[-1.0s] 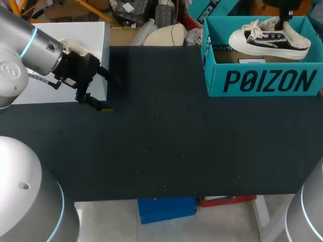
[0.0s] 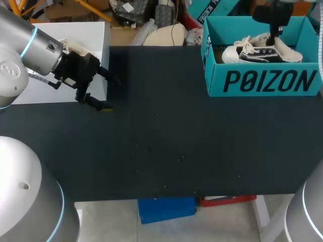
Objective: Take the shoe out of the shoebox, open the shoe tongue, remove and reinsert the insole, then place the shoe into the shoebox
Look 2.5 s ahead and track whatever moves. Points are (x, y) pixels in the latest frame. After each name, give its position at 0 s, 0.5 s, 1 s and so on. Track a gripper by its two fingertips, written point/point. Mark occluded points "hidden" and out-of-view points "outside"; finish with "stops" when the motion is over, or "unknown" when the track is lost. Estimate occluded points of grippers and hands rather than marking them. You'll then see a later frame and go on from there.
black and white sneaker: (263, 51) (261, 59) (257, 63) (255, 64) (254, 65) (253, 66)
robot's right gripper: (266, 51)/(266, 50) (261, 58)/(261, 58) (258, 61)/(258, 61) (256, 64)/(256, 63) (261, 59)/(261, 57) (265, 44)/(267, 39)

